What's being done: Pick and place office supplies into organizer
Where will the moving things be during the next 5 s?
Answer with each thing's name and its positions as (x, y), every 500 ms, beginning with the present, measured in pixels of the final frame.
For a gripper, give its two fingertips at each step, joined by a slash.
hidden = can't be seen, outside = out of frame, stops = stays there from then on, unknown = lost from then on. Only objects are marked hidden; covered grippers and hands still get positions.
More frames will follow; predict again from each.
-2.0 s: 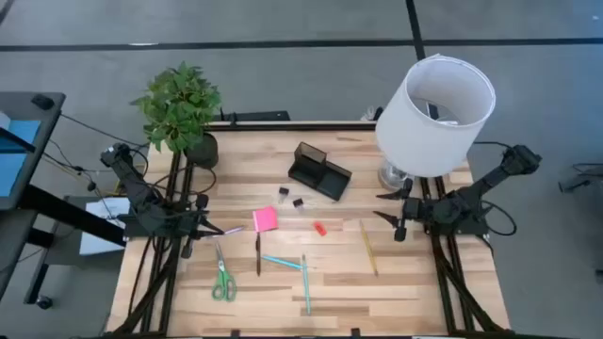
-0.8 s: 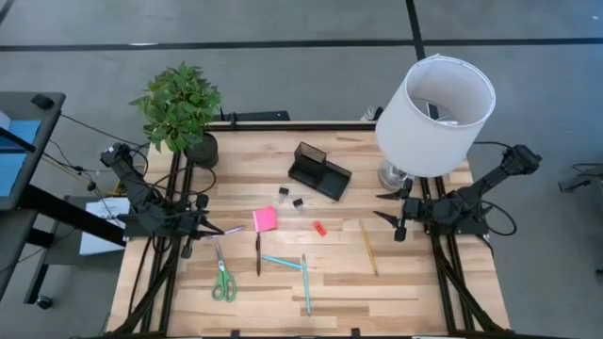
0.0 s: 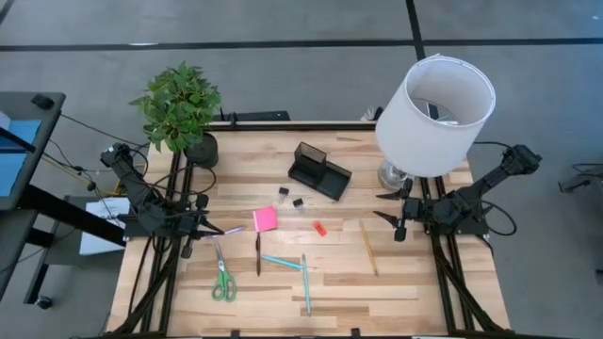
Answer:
robot's left gripper: (224, 234)/(224, 234) (224, 234)/(224, 234) (224, 234)/(224, 234) (224, 234)/(224, 234) (224, 234)/(224, 234) (225, 232)/(225, 232) (224, 235)/(224, 235) (222, 232)/(222, 232) (225, 223)/(225, 223) (228, 226)/(228, 226) (222, 218)/(222, 223)
robot's right gripper: (373, 211)/(375, 197) (373, 211)/(375, 197) (373, 211)/(375, 197) (373, 211)/(375, 197) (373, 211)/(375, 197) (373, 211)/(375, 197) (373, 211)/(375, 197) (373, 211)/(375, 197) (376, 205)/(378, 191) (384, 186)/(385, 175) (365, 203)/(363, 192)

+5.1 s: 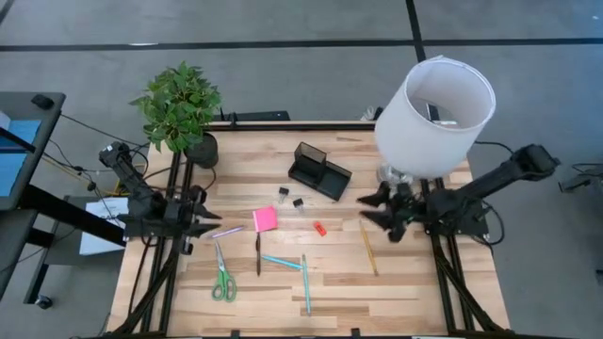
red eraser: (319, 228) (319, 228) (319, 228) (319, 228) (319, 228) (315, 219) (310, 207) (306, 201) hidden hidden hidden
robot's right gripper: (357, 215)/(355, 203) (312, 236)/(319, 225) (311, 233)/(321, 224) (315, 228)/(325, 220) (316, 228)/(326, 220) (318, 226)/(324, 221) (310, 216)/(313, 215) (300, 179)/(303, 178) (300, 170)/(303, 169) (303, 171)/(305, 169) (298, 176)/(306, 169)

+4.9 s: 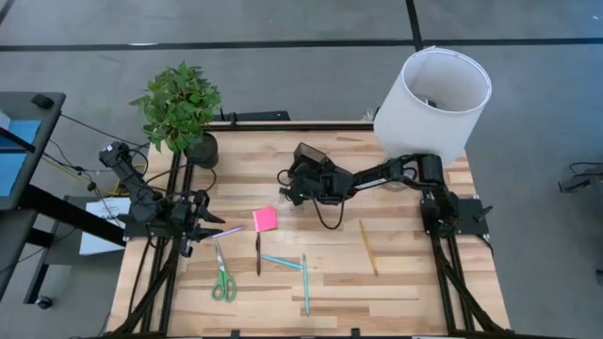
robot's left gripper: (225, 224)/(223, 231) (224, 223)/(222, 231) (228, 212)/(227, 219) (243, 200)/(245, 208) (272, 195)/(276, 200) (284, 191)/(289, 196) stops
robot's right gripper: (299, 174)/(306, 168) (294, 186)/(300, 179) (299, 239)/(303, 230) (309, 248)/(313, 240) (312, 249)/(316, 241) (317, 254)/(321, 246) (319, 259)/(323, 251) stops

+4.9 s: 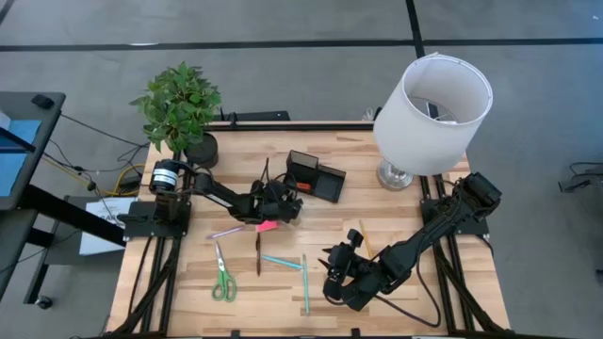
robot's left gripper: (280, 187)/(290, 192) (286, 195)/(292, 200) (296, 178)/(302, 183) (298, 176)/(303, 182) (297, 171)/(301, 178) (295, 168)/(300, 178) (306, 180)/(309, 192) (288, 174)/(293, 187) (282, 171)/(287, 182) stops
robot's right gripper: (319, 259)/(322, 251) (319, 259)/(323, 251) (319, 261)/(322, 253) (318, 261)/(322, 253) (318, 261)/(322, 253) (318, 261)/(322, 253) (316, 263)/(319, 255) (300, 243)/(308, 232) (296, 219)/(305, 212) (291, 211)/(299, 207) (295, 207)/(301, 203)

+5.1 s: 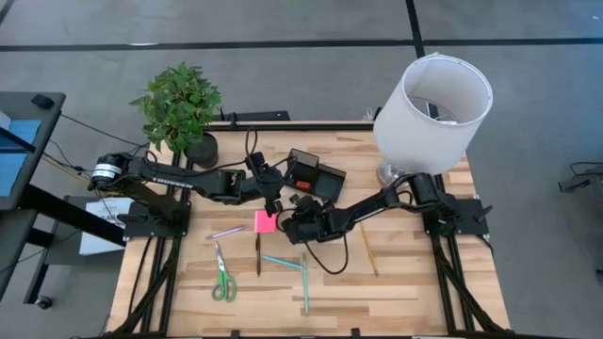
robot's left gripper: (279, 172)/(284, 183) (279, 172)/(283, 183) (278, 173)/(282, 184) (277, 172)/(281, 183) (276, 173)/(280, 184) (276, 173)/(280, 185) (276, 173)/(280, 185) (274, 173)/(279, 184) (270, 164)/(277, 175) (267, 166)/(273, 178) (268, 174)/(274, 186)
robot's right gripper: (295, 206)/(302, 202) (293, 210)/(300, 204) (293, 210)/(301, 204) (292, 199)/(304, 193) (289, 194)/(301, 188) (290, 195)/(301, 190) (290, 194)/(297, 191) (290, 185)/(297, 181) (296, 168)/(304, 164) (300, 164)/(306, 157) (299, 161)/(304, 153)

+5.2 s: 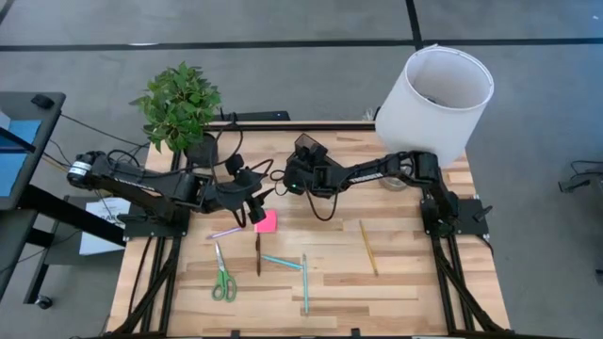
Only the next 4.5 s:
pink sticky note pad: (266, 221) (266, 221) (266, 221) (266, 221) (265, 220) (265, 218) (264, 213) (263, 206) (261, 200) (293, 203)
robot's left gripper: (269, 175)/(274, 187) (269, 176)/(275, 188) (256, 193)/(260, 205) (264, 224)/(266, 235) (269, 220)/(272, 231) (268, 220)/(271, 231) (266, 216)/(270, 227) (266, 204)/(271, 213) (268, 205)/(269, 206) (295, 210)/(295, 210)
robot's right gripper: (298, 162)/(303, 152) (294, 169)/(300, 158) (309, 202)/(315, 190) (319, 247)/(325, 237) (323, 257)/(329, 247) stops

